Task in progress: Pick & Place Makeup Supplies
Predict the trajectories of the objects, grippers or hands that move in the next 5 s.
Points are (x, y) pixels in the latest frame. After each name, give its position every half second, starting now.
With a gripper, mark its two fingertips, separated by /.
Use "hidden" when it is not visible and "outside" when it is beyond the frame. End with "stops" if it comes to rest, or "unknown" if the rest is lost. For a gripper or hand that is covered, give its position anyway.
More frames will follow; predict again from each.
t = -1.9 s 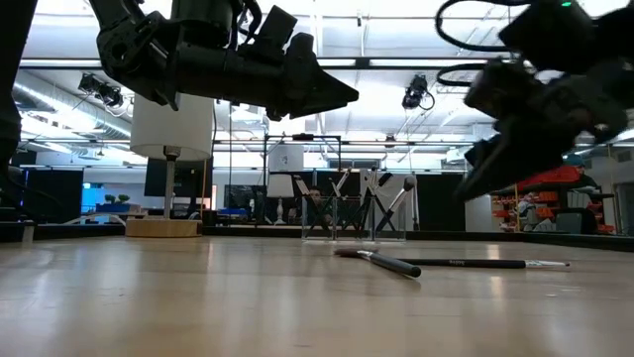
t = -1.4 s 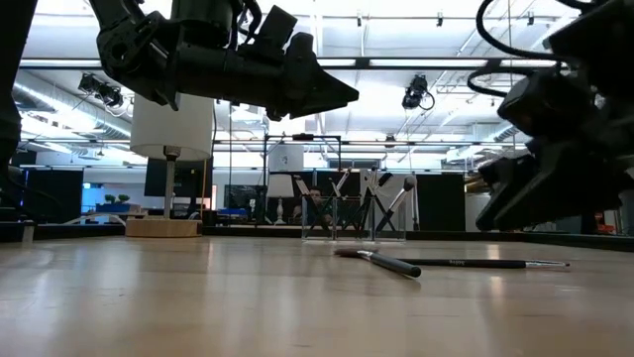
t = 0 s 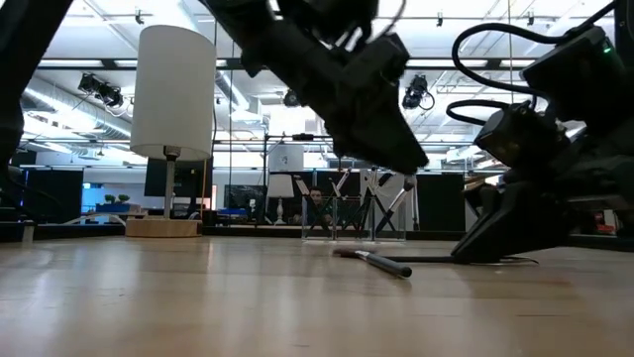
thin black makeup brush: (459, 260) (448, 250) (437, 240) (437, 236) (439, 234) (378, 167) (326, 66) (352, 61) (352, 63) (352, 65) (351, 71)
robot's left gripper: (412, 169)/(422, 161) (414, 235)/(426, 235) (415, 235)/(427, 234) (415, 236)/(422, 236) (415, 236)/(416, 236) (367, 166)/(368, 166) (334, 84)/(335, 84) (349, 75)/(349, 74) (349, 78)/(349, 77) stops
robot's right gripper: (458, 263)/(458, 263) (448, 245)/(447, 245) (440, 241)/(440, 241) (435, 234)/(434, 234) (430, 229)/(428, 228) (411, 105)/(414, 99) (451, 28)/(451, 35) (400, 46)/(396, 58) (380, 28)/(374, 42) (360, 37)/(357, 45) (359, 42)/(359, 43)

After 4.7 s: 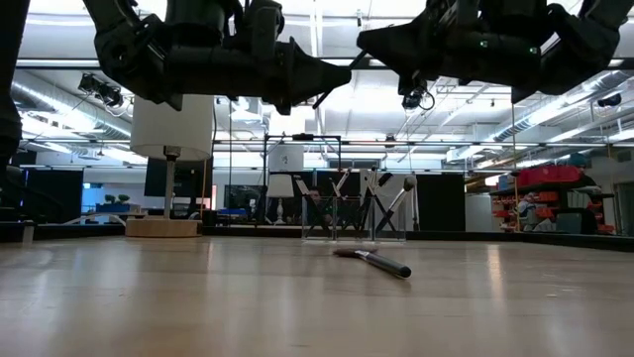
thin black makeup brush: (352, 65) (351, 75) (374, 103) (380, 132) (382, 161) (383, 190) (385, 195) (386, 199) (387, 203) hidden hidden
robot's left gripper: (349, 78)/(350, 77) (348, 89)/(350, 85) (340, 113)/(346, 108) (338, 122)/(344, 118) (338, 123)/(344, 117) (330, 155)/(332, 146) (323, 156)/(319, 148) (323, 155)/(320, 146) (322, 154)/(317, 145) (319, 95)/(312, 81) (317, 102)/(310, 89)
robot's right gripper: (359, 38)/(358, 40) (358, 47)/(358, 47) (362, 88)/(363, 88) (381, 142)/(381, 142) (384, 167)/(386, 167) (378, 163)/(383, 161) (380, 101)/(385, 100) (394, 97)/(387, 104) (397, 195)/(375, 188) (383, 225)/(355, 217) (383, 271)/(354, 260)

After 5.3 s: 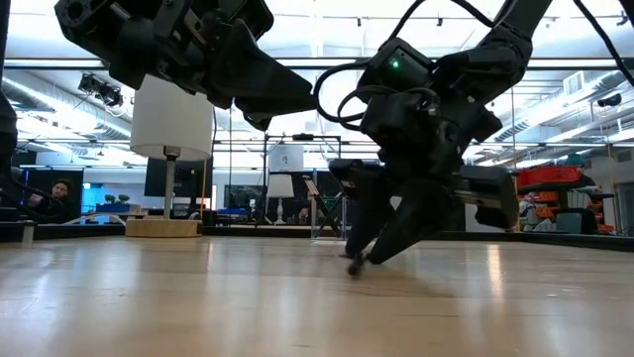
thick makeup brush with brown bristles: (358, 262) (345, 259) (345, 260) (343, 260) (341, 257) (353, 250) (365, 242) (359, 235) (358, 234) (356, 231) (358, 202)
robot's left gripper: (317, 103)/(309, 90) (317, 104)/(309, 91) (314, 104)/(307, 89) (311, 106)/(305, 91) (301, 184)/(300, 172) (323, 175)/(322, 158) (320, 210)/(325, 202) (331, 251)/(339, 251) (332, 249)/(337, 251) (334, 247)/(335, 248) (336, 231)/(338, 232)
robot's right gripper: (383, 271)/(359, 262) (379, 271)/(372, 269) (367, 263)/(350, 259) (352, 272)/(336, 266) (347, 294)/(344, 292) (352, 253)/(351, 252) (355, 245)/(353, 244) (346, 237)/(345, 235) (347, 237)/(345, 235) (346, 234)/(341, 228) (381, 116)/(374, 113)

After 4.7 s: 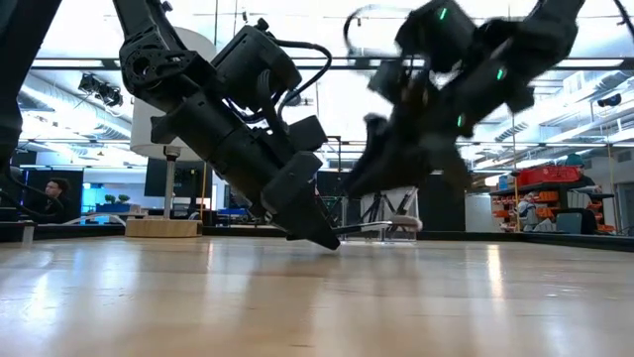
thick makeup brush with brown bristles: (355, 229) (361, 176) (372, 92) (376, 74) (380, 70) (384, 68) (385, 97) (394, 104) (403, 111) (409, 112) (397, 129)
robot's left gripper: (333, 244)/(334, 245) (343, 187)/(345, 187) (368, 98)/(370, 97) (371, 89)/(373, 87) (370, 93)/(372, 92) (373, 91)/(375, 89) (369, 97)/(374, 94) (344, 119)/(356, 119) stops
robot's right gripper: (348, 204)/(342, 196) (416, 78)/(409, 80) (446, 48)/(436, 56) (399, 62)/(389, 74) (385, 50)/(376, 60) (383, 55)/(382, 56) (378, 85)/(378, 85) (403, 112)/(403, 113) (397, 92)/(398, 92) (403, 107)/(403, 108) (400, 112)/(400, 112)

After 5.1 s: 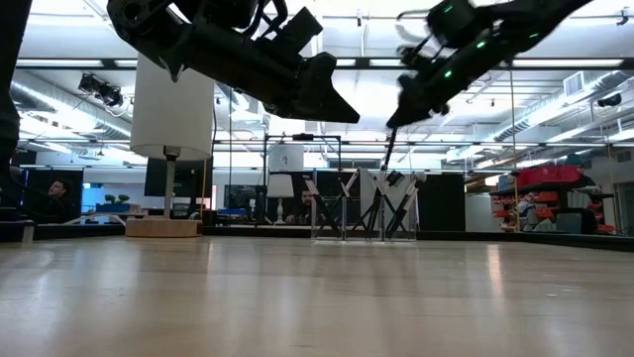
thick makeup brush with brown bristles: (394, 133) (394, 169) (391, 195) (385, 203) stops
robot's left gripper: (345, 117)/(357, 118) (345, 117)/(357, 117) (345, 117)/(357, 117) (294, 75)/(309, 76) (200, 46)/(208, 38) (185, 66)/(186, 56) (173, 64)/(167, 53) (175, 73)/(170, 62) stops
robot's right gripper: (391, 121)/(391, 121) (387, 177)/(387, 177) (386, 177)/(391, 176) (418, 96)/(424, 99) (461, 74)/(458, 83) (478, 93)/(472, 102) (480, 106)/(474, 115) stops

